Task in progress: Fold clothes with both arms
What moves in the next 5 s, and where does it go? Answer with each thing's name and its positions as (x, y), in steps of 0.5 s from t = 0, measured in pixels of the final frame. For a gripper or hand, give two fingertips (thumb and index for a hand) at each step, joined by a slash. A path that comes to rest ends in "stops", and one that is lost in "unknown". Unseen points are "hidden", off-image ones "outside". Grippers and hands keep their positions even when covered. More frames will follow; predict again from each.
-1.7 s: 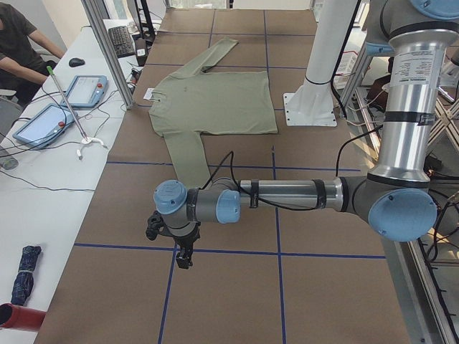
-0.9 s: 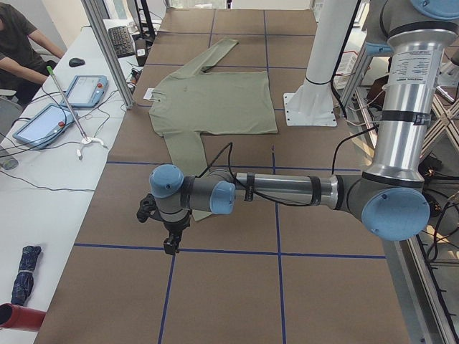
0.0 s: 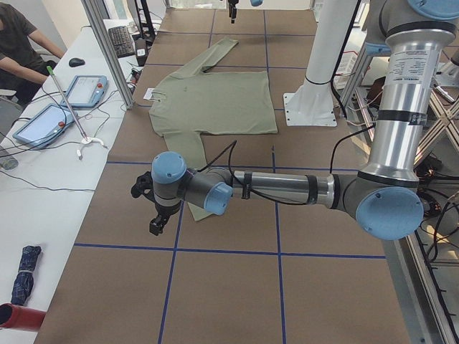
robot's left gripper: (160, 231)/(176, 210) (161, 234)/(177, 214) (161, 235)/(177, 215) (161, 235)/(177, 215) (160, 235)/(177, 215) (160, 234)/(176, 214) (159, 230)/(176, 211) (155, 223)/(173, 205) (153, 224)/(171, 205) (153, 227)/(171, 207) (154, 229)/(171, 210)
robot's right gripper: (233, 26)/(231, 20) (232, 38)/(231, 32) (232, 41)/(230, 35) (231, 42)/(230, 36) (231, 42)/(230, 39) (231, 42)/(230, 42) (229, 42)/(228, 41) (212, 35)/(211, 35) (188, 38)/(188, 38) (182, 54)/(182, 53) (194, 86)/(194, 86)

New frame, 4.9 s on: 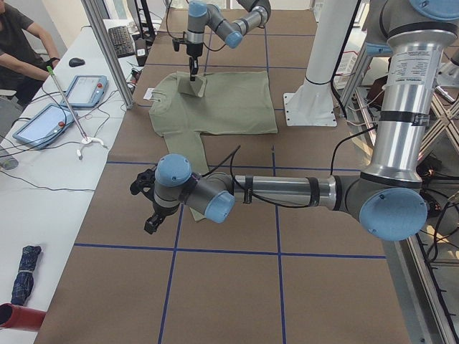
robot's left gripper: (154, 228)/(171, 209) (155, 231)/(172, 212) (154, 234)/(171, 214) (155, 236)/(171, 215) (160, 226)/(172, 206) (182, 215)/(187, 195) (200, 211)/(201, 192) (204, 217)/(204, 199) (204, 221)/(204, 203) (204, 221)/(204, 205) (204, 218)/(204, 210)
robot's right gripper: (192, 80)/(191, 79) (197, 101)/(197, 100) (195, 110)/(194, 109) (196, 114)/(195, 107) (197, 105)/(197, 96) (197, 77)/(198, 68) (204, 55)/(204, 48) (209, 49)/(208, 42) stops

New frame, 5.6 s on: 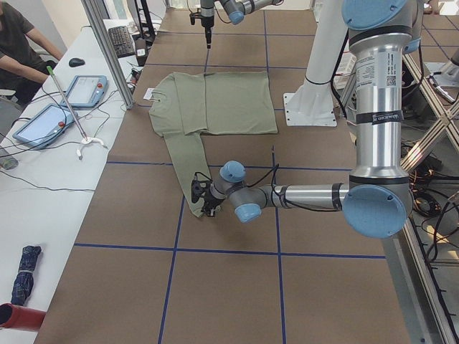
olive green long-sleeve shirt: (208, 114) (209, 112) (209, 111) (211, 108) (212, 104) stops
small black handheld device: hidden hidden (87, 25) (82, 25) (75, 24) (72, 25) (72, 27) (72, 29) (70, 28) (70, 28) (77, 27)
human hand on the right: outside outside (86, 25)/(91, 24) (81, 24)/(86, 25) (73, 23)/(78, 27) (71, 23)/(75, 28) (71, 24)/(74, 29) (70, 25)/(73, 29) (69, 24)/(72, 28) (68, 24)/(72, 28) (75, 25)/(79, 27)
robot's left gripper: (204, 209)/(204, 208) (201, 189)/(201, 189) (184, 147)/(184, 147) (177, 97)/(177, 96) (197, 62)/(197, 62) (200, 71)/(200, 71) (210, 69)/(210, 68) (216, 67)/(212, 59) (216, 78)/(212, 65) (223, 95)/(222, 81) (231, 107)/(231, 92)
robot's right gripper: (209, 49)/(208, 42) (213, 44)/(212, 37) (218, 37)/(217, 31) (220, 36)/(219, 29) (220, 35)/(219, 28) (220, 34)/(219, 28) (220, 34)/(219, 28) (220, 34)/(219, 28) (219, 34)/(219, 28) (226, 44)/(226, 39) (243, 60)/(244, 55)

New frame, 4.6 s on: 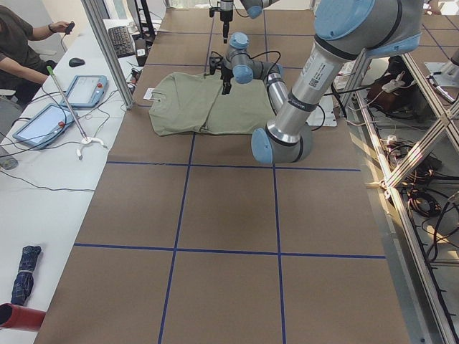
small black handheld device: (70, 28) (78, 27) (87, 27) hidden hidden hidden hidden hidden hidden hidden hidden
human hand on the right: (68, 24)/(72, 28) (77, 25)/(82, 27) (87, 27)/(92, 27) (70, 45)/(75, 45) (53, 62)/(57, 65) (48, 68)/(52, 71) stops
robot's left gripper: (226, 98)/(225, 83) (232, 107)/(232, 93) (232, 107)/(232, 93) (232, 106)/(233, 92) (232, 106)/(233, 91) (232, 107)/(233, 92) (233, 108)/(233, 93) (252, 120)/(249, 105) (274, 126)/(270, 113) (276, 134)/(272, 122) (276, 136)/(272, 125)
robot's right gripper: (229, 48)/(230, 43) (247, 64)/(248, 58) (258, 73)/(258, 66) (261, 75)/(261, 68) (263, 76)/(263, 70) (264, 75)/(264, 73) (264, 74)/(264, 73) stops

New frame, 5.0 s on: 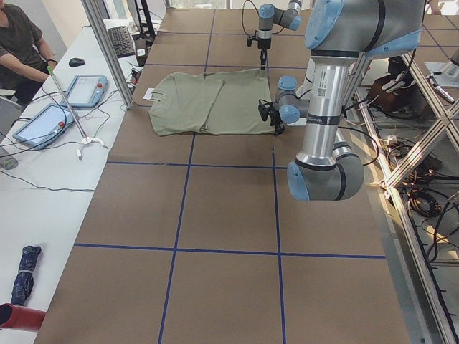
olive green long-sleeve shirt: (213, 103) (213, 103) (217, 102) (223, 101) (229, 99) (227, 100) (220, 101) (214, 102) (209, 103) stops
robot's left gripper: (276, 136)/(272, 126) (274, 132)/(273, 129) (273, 127)/(273, 126) (277, 120)/(277, 119) (292, 113)/(292, 113) (295, 106)/(295, 105) (268, 101)/(268, 101) (239, 100)/(239, 100) (212, 106)/(212, 105) (193, 117)/(193, 116) (185, 120)/(185, 120)
robot's right gripper: (263, 70)/(263, 70) (262, 70)/(262, 70) (262, 68)/(262, 68) (268, 60)/(268, 60) (281, 51)/(281, 51) (274, 47)/(275, 47) (251, 46)/(251, 46) (225, 47)/(225, 47) (205, 53)/(206, 53) (192, 60)/(192, 60) (188, 64)/(188, 63)

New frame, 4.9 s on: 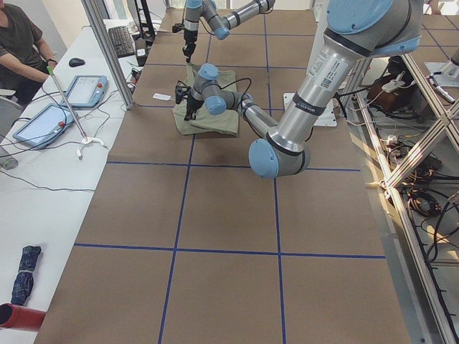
olive green long-sleeve shirt: (207, 103) (206, 103) (205, 102) (205, 103) (205, 103) (205, 104) (205, 104) (205, 104) (211, 100) (219, 95) (226, 91)
robot's left gripper: (186, 120)/(186, 120) (180, 123)/(180, 122) (178, 122)/(178, 122) (178, 120)/(178, 120) (178, 123)/(178, 115) (179, 124)/(179, 110) stops
robot's right gripper: (188, 63)/(189, 63) (188, 64)/(188, 63) (188, 63)/(188, 63) (190, 65)/(190, 65) (190, 69)/(193, 66) (197, 66)/(202, 62) (223, 68)/(227, 64) (229, 74)/(232, 69) (230, 75)/(231, 73) (233, 72)/(233, 72) (258, 63)/(258, 63)

